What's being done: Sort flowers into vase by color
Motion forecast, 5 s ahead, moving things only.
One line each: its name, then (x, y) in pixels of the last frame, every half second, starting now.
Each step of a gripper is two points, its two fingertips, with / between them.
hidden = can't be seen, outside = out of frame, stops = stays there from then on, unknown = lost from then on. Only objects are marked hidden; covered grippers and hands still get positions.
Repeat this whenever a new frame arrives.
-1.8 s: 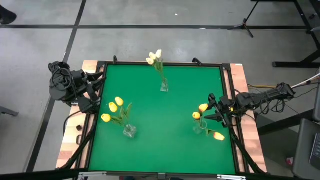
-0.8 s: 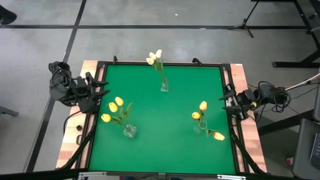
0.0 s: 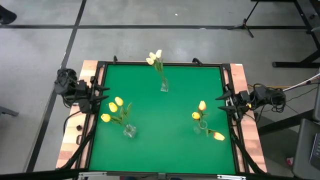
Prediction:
yellow tulip: (112, 120) (112, 120) (112, 121) (110, 128) (108, 133) stops
robot's left gripper: (110, 90)/(109, 97) (113, 94)/(113, 101) (118, 104)/(117, 111) (115, 120)/(110, 126) (116, 118)/(112, 125) (122, 111)/(120, 118) (124, 108)/(122, 115) (125, 105)/(123, 111) stops
robot's right gripper: (218, 108)/(216, 100) (212, 112)/(209, 104) (209, 113)/(207, 105) (211, 116)/(207, 109) (208, 115)/(206, 108) (206, 111)/(204, 103) (203, 110)/(203, 103) stops

